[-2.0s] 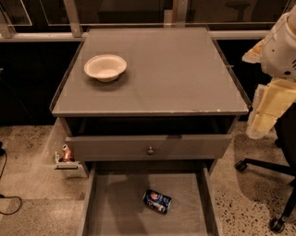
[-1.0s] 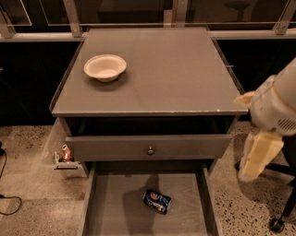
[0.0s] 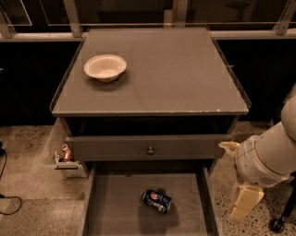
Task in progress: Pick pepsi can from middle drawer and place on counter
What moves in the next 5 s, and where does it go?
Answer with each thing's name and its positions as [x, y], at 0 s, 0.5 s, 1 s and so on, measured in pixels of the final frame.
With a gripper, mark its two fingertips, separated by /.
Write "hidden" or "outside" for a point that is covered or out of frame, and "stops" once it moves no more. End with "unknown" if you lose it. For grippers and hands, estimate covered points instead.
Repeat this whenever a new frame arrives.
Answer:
robot gripper: [220, 145]/[235, 219] [208, 158]/[215, 222] [199, 165]/[200, 221] [196, 168]/[196, 222] [189, 174]/[185, 226] [181, 177]/[175, 226] [176, 178]/[166, 225] [173, 179]/[162, 224] [170, 179]/[159, 224] [167, 182]/[157, 220] [163, 189]/[156, 209]

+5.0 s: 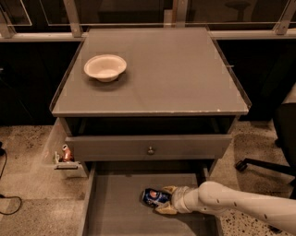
blue pepsi can: [157, 199] [157, 198] [157, 197] [161, 195] [169, 187] [176, 180] [179, 177] [180, 178] [186, 165] [192, 146] [191, 137]
robot gripper: [163, 189]/[156, 209] [163, 188]/[156, 208] [164, 187]/[157, 207] [167, 185]/[160, 205] [174, 177]/[169, 198] [180, 169]/[177, 191] [182, 167]/[180, 189] [183, 167]/[181, 190] [189, 152]/[188, 178] [195, 133]/[194, 160] [194, 124]/[193, 151]

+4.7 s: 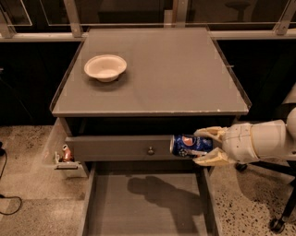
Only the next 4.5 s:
blue pepsi can: [191, 146] [191, 133] [192, 109] [191, 85] [185, 69] [177, 73] [172, 79] [171, 79] [170, 80] [170, 82]
robot gripper: [195, 133]/[194, 160] [194, 119]/[193, 147] [194, 94]/[194, 123] [193, 70]/[194, 99] [188, 54]/[189, 82] [180, 60]/[179, 85] [175, 67]/[173, 90] [173, 67]/[172, 90] stops

